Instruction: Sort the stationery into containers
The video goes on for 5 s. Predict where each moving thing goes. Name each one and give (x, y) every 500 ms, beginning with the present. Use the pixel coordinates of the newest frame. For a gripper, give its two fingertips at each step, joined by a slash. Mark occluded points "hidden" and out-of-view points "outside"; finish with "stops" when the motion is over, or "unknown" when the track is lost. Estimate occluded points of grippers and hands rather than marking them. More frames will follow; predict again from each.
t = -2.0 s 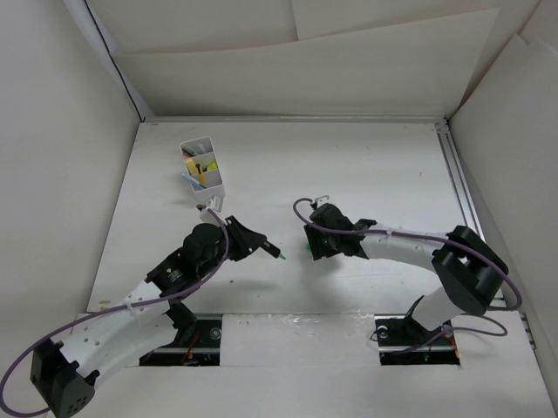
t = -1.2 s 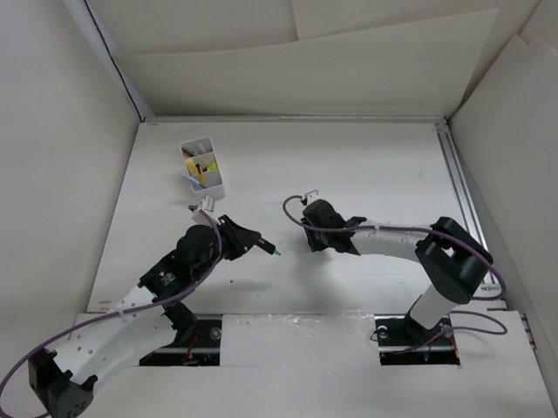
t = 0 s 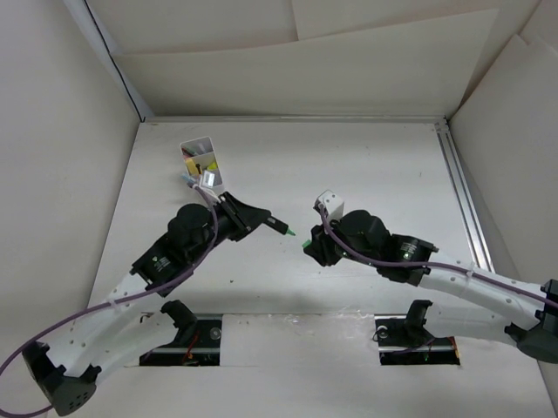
black highlighter with green tip: (276, 224) (233, 218) (230, 224) (272, 236) (277, 241) (281, 242) (285, 243) (287, 240) (286, 234) (285, 228) (282, 222)
green highlighter cap: (309, 246) (309, 245) (307, 248) (301, 256) (301, 254) (300, 254) (302, 255) (303, 251) (303, 246) (303, 239) (301, 233)
robot's left gripper: (266, 213)/(269, 211) (252, 211)/(254, 209) (234, 213)/(237, 211) (267, 224)/(270, 223) (272, 228)/(275, 228) (275, 231)/(277, 230) (280, 232)/(282, 231) (282, 229)/(284, 228) (282, 223)/(283, 222) (280, 217)/(282, 217) (276, 210)/(277, 210)
robot's right gripper: (305, 248)/(311, 244) (306, 248)/(311, 243) (303, 251)/(308, 245) (297, 263)/(301, 257) (297, 256)/(302, 249) (296, 257)/(301, 250) (299, 258)/(303, 251) (302, 253)/(306, 246) (303, 246)/(308, 238) (299, 240)/(304, 233) (295, 234)/(301, 227)

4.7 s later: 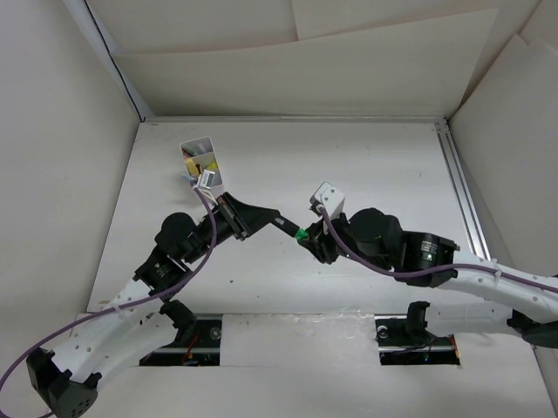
black highlighter with green tip: (284, 225) (280, 219) (282, 221) (289, 226) hidden hidden hidden (302, 256) (282, 230) (258, 199) hidden
green highlighter cap: (303, 236) (299, 231) (300, 233) (306, 236) hidden hidden hidden (321, 264) (298, 233) (272, 196) hidden
robot's left gripper: (279, 213)/(281, 213) (275, 209)/(276, 208) (280, 210)/(281, 210) (286, 214)/(286, 214) (286, 216)/(287, 215) (287, 217)/(288, 216) (287, 216)/(288, 216) (297, 248)/(298, 247) (275, 224)/(278, 223) (234, 188)/(238, 185) (193, 169)/(197, 165)
robot's right gripper: (299, 236)/(304, 229) (296, 230)/(302, 224) (294, 236)/(299, 228) (304, 234)/(308, 225) (301, 232)/(305, 223) (300, 232)/(304, 224) (297, 230)/(302, 220) (266, 195)/(278, 178) (322, 194)/(348, 178) (327, 212)/(355, 206) (325, 219)/(352, 214)

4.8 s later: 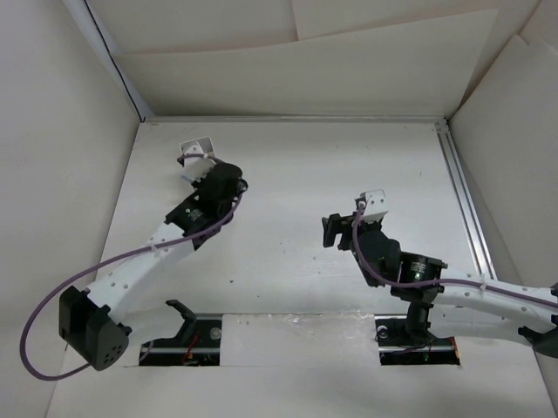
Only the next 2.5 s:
robot's left gripper: (226, 177)/(230, 174) (201, 166)/(204, 163) (200, 146)/(203, 143) (200, 152)/(204, 149) (200, 159)/(208, 152) (197, 147)/(211, 134)
robot's right gripper: (324, 217)/(351, 212) (319, 220)/(346, 214) (316, 221)/(342, 215) stops

